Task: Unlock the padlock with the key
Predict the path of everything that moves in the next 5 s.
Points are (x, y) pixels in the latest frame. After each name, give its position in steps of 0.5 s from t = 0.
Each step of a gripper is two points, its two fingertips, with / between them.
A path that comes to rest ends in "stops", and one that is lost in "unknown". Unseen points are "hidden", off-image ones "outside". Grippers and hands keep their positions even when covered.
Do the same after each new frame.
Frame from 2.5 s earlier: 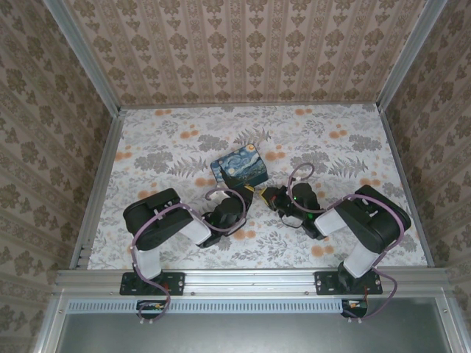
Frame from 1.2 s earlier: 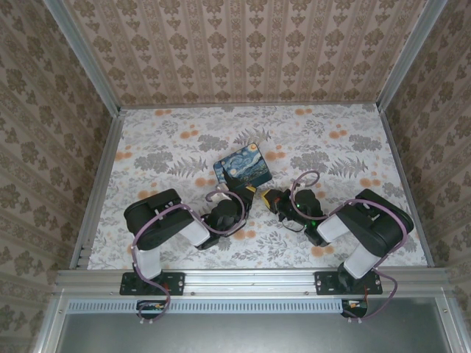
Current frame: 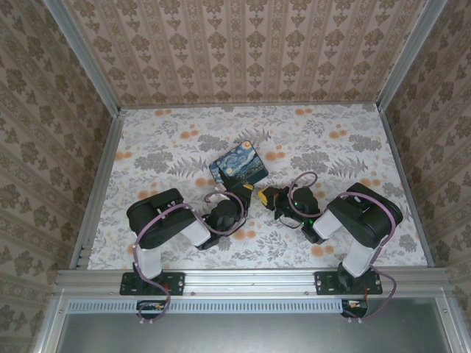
Starry Night tin box: (238, 165) (238, 165) (241, 165) (236, 163) (242, 168) (248, 172) (251, 175) stops
small blue padlock: (249, 187) (249, 187) (249, 188) (247, 185) (248, 189) (249, 193) (250, 195) stops
small metal key: (258, 191) (258, 191) (258, 190) (254, 188) (255, 194) (256, 199) (256, 203) (256, 205) (254, 206) stops
robot's left gripper: (251, 189)/(251, 189) (250, 190)/(250, 189) (251, 191)/(251, 191) (249, 188)/(249, 188) (252, 191)/(253, 191) (253, 194)/(254, 194) (251, 199)/(251, 198) stops
robot's right gripper: (259, 191)/(259, 192) (259, 192)/(259, 192) (259, 191)/(259, 192) (253, 188)/(253, 188) (255, 189)/(259, 197) (261, 193)/(269, 201) (267, 207)/(277, 207) (259, 211)/(271, 207) (255, 211)/(266, 206) (252, 204)/(262, 201) (253, 204)/(255, 203)

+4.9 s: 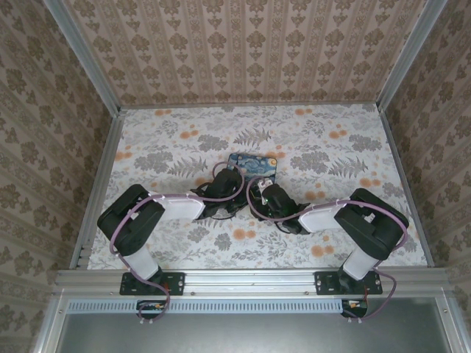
Starry Night tin box: (252, 176) (251, 175) (251, 175) (251, 175) (250, 174) (249, 171) (248, 169) (248, 168) (248, 168) (247, 167) (244, 164)
small blue padlock: (249, 196) (249, 196) (248, 197) (248, 197) (247, 195) (247, 193) (247, 190) (247, 188) (247, 187) (245, 186) (241, 183)
small metal key: (252, 207) (252, 207) (251, 207) (250, 207) (249, 205) (247, 202) (245, 198) (244, 195) (244, 194) (243, 193) (240, 191)
robot's left gripper: (251, 199)/(252, 199) (251, 199)/(252, 199) (245, 204)/(251, 200) (228, 200)/(244, 191) (209, 178)/(231, 170) (212, 176)/(235, 169) stops
robot's right gripper: (253, 204)/(257, 202) (252, 205)/(262, 203) (259, 201)/(272, 201) (255, 197)/(266, 200) (255, 178)/(265, 184) (257, 190)/(267, 195) (245, 190)/(255, 192) (246, 190)/(248, 190) (254, 193)/(262, 196) (247, 186)/(258, 189) (241, 182)/(246, 184)

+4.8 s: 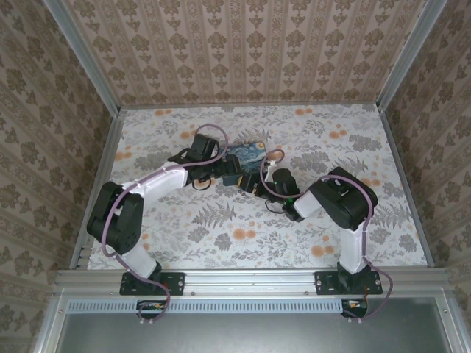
Starry Night tin box: (245, 164) (241, 163) (240, 163) (240, 163) (240, 163) (240, 163) (241, 163) (245, 165) (254, 171) (259, 172) (263, 172)
small blue padlock: (242, 182) (240, 184) (239, 184) (239, 184) (239, 185) (238, 185) (242, 186) (249, 188) (264, 193) (270, 193) (274, 192)
small metal key: (241, 190) (238, 191) (238, 192) (237, 192) (238, 193) hidden hidden (247, 199) (258, 204) (266, 204) (270, 203)
robot's left gripper: (213, 173)/(235, 166) (213, 174)/(235, 167) (214, 175)/(236, 168) (209, 170)/(231, 164) (202, 163)/(224, 155) (201, 163)/(223, 156) (201, 164)/(223, 157) (204, 165)/(226, 160) (223, 167)/(248, 170) (228, 168)/(252, 177) (232, 167)/(256, 176)
robot's right gripper: (240, 180)/(248, 183) (242, 184)/(245, 185) (244, 187)/(244, 187) (239, 188)/(250, 192) (239, 188)/(252, 192) (233, 187)/(246, 190) (237, 188)/(243, 189) (250, 190)/(251, 190) (264, 195)/(265, 195) (270, 197)/(271, 197) (276, 194)/(277, 194)

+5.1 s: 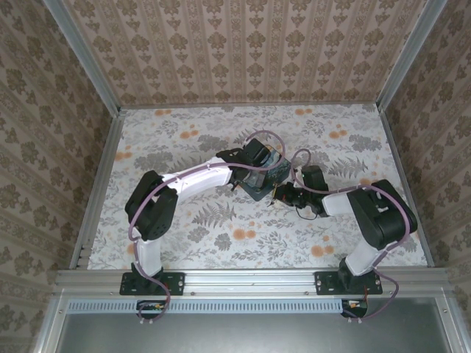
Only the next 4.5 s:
small blue padlock: (274, 192) (276, 190) (285, 183) (283, 187) (262, 207) (246, 223) (249, 223) stops
small metal key: (271, 203) (273, 199) (284, 191) (282, 195) (262, 218) (247, 237) (252, 237) (256, 237) stops
robot's left gripper: (233, 167)/(256, 176) (236, 167)/(258, 176) (239, 165)/(261, 174) (238, 164)/(261, 173) (233, 164)/(257, 172) (218, 164)/(244, 169) (205, 170)/(232, 172) (177, 166)/(205, 163) (142, 156)/(172, 152) (137, 163)/(164, 162)
robot's right gripper: (274, 194)/(275, 194) (276, 190)/(276, 190) (286, 171)/(287, 172) (286, 190)/(287, 190) (261, 225)/(262, 226) (242, 229)/(243, 229) (252, 218)/(261, 221) (289, 177)/(309, 185) (320, 147)/(348, 153) (326, 164)/(352, 169)

